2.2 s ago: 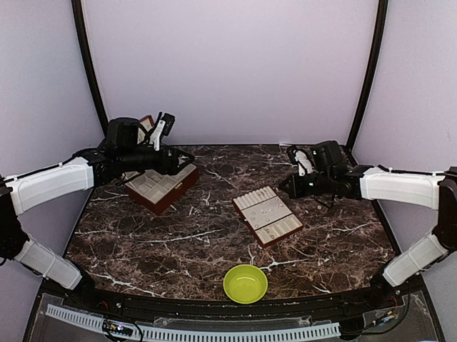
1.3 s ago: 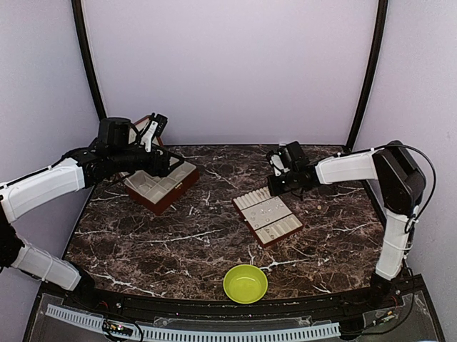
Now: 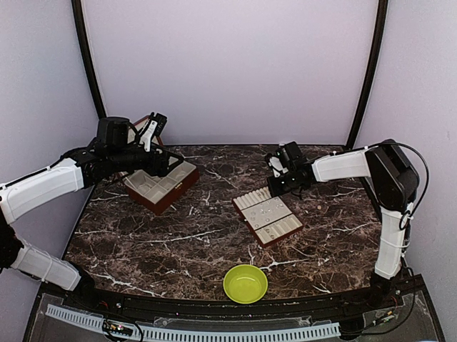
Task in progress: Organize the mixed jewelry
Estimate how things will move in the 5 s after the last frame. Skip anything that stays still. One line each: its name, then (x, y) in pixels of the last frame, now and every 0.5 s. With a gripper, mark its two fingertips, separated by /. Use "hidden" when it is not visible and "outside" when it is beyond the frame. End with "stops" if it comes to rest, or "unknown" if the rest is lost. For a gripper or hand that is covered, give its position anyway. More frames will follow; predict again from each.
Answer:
robot's left gripper: (168, 152)/(182, 159) (168, 152)/(182, 159) (168, 152)/(182, 159) (168, 152)/(182, 159) (168, 152)/(182, 159) (168, 152)/(182, 159) (168, 152)/(182, 159) (156, 155)/(177, 164) (151, 152)/(175, 160) (158, 144)/(181, 151) (159, 148)/(181, 155)
robot's right gripper: (271, 189)/(271, 189) (271, 191)/(271, 191) (270, 191)/(272, 190) (270, 188)/(277, 187) (273, 188)/(275, 187) (273, 190)/(273, 190) (272, 190)/(274, 190) (274, 180)/(284, 178) (298, 181)/(317, 181) (308, 198)/(321, 199) (301, 209)/(311, 209)

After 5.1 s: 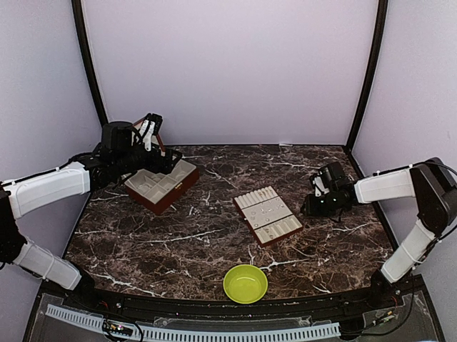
tiny stud earring: (306, 212) (306, 212) (306, 212) (305, 211) (294, 202) (277, 195) (269, 194) (267, 194) (266, 196) (266, 200) (254, 195)
robot's left gripper: (159, 148)/(181, 155) (160, 148)/(182, 155) (160, 149)/(182, 155) (189, 161)/(209, 170) (242, 182)/(260, 189) (254, 198)/(270, 201) (258, 201)/(268, 203) (262, 203)/(268, 204) (265, 202)/(267, 202) (266, 203)/(266, 203) (252, 193)/(252, 193)
robot's right gripper: (301, 210)/(311, 211) (303, 211)/(308, 211) (305, 209)/(308, 209) (305, 208)/(307, 208) (297, 198)/(299, 199) (273, 195)/(275, 195) (269, 194)/(271, 194) (268, 195)/(269, 195) (266, 195)/(268, 194) (264, 189)/(274, 189) (272, 181)/(286, 182)

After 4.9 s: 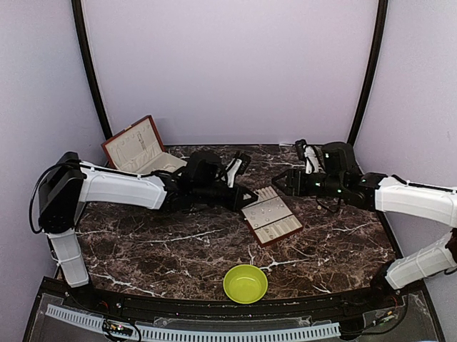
tiny stud earring: (258, 197) (239, 187) (238, 188) (237, 189) (237, 189) (236, 190) (236, 191) (238, 187) (244, 184) (258, 201) (268, 214)
robot's left gripper: (255, 198)/(256, 198) (237, 189)/(237, 189) (235, 194)/(235, 194) (235, 195)/(235, 195) (236, 196)/(236, 196) (236, 196)/(236, 196) (236, 196)/(236, 196) (236, 196)/(236, 196) (233, 193)/(234, 204) (197, 156)/(206, 167) (188, 157)/(200, 164)
robot's right gripper: (272, 181)/(286, 181) (264, 175)/(274, 176) (249, 182)/(257, 179) (247, 185)/(255, 180) (243, 193)/(248, 188) (235, 191)/(238, 187) (235, 192)/(236, 190) (235, 191)/(236, 189) (247, 182)/(249, 181) (268, 196)/(270, 195) (270, 213)/(273, 212)

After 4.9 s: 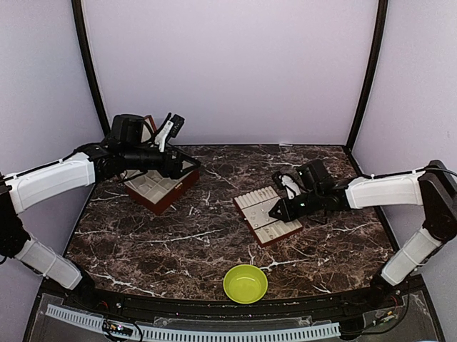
tiny stud earring: (269, 214) (265, 214) (260, 214) (261, 217) stops
robot's left gripper: (188, 156)/(199, 164) (189, 160)/(201, 168) (190, 163)/(201, 170) stops
robot's right gripper: (271, 214)/(273, 213) (264, 214)/(267, 213) (261, 214)/(263, 213) (261, 218)/(265, 217) stops

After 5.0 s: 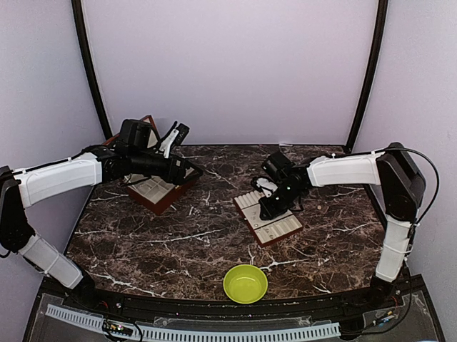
tiny stud earring: (261, 219) (261, 219) (261, 217) (261, 203) (261, 197) (262, 193) (262, 191) (261, 193) (261, 194) (260, 195) (257, 195)
robot's left gripper: (190, 166)/(202, 173) (190, 166)/(202, 173) (191, 167)/(202, 173) (193, 166)/(203, 173) (212, 168)/(221, 182) (247, 189)/(256, 206) (257, 190)/(262, 200) (260, 193)/(262, 197) (262, 197)/(262, 197) (262, 196)/(262, 196) (255, 197)/(255, 197)
robot's right gripper: (263, 217)/(266, 216) (263, 217)/(266, 215) (264, 216)/(266, 215) (262, 205)/(265, 204) (266, 192)/(268, 192) (263, 187)/(265, 186) (263, 192)/(264, 192) (263, 194)/(264, 194) (262, 195)/(264, 195) (261, 194)/(267, 192) (270, 183)/(279, 180)

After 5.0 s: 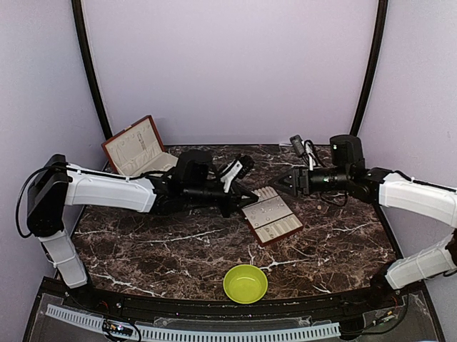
tiny stud earring: (258, 196) (240, 185) (238, 192) (237, 196) (237, 197) (236, 198) (236, 198) (236, 195) (252, 199) (268, 204) (284, 208)
robot's left gripper: (256, 198)/(256, 198) (238, 188)/(238, 189) (235, 199)/(235, 199) (235, 201)/(235, 201) (235, 203)/(235, 203) (235, 203)/(235, 203) (235, 203)/(235, 204) (235, 201)/(235, 206) (232, 192)/(235, 199) (217, 176)/(224, 182) (209, 170)/(217, 175)
robot's right gripper: (270, 183)/(279, 181) (266, 181)/(276, 179) (252, 185)/(263, 183) (245, 196)/(250, 193) (238, 200)/(240, 197) (236, 200)/(237, 199) (236, 200)/(237, 199) (238, 195)/(239, 195) (267, 184)/(269, 184) (291, 195)/(293, 195) (287, 208)/(290, 208)

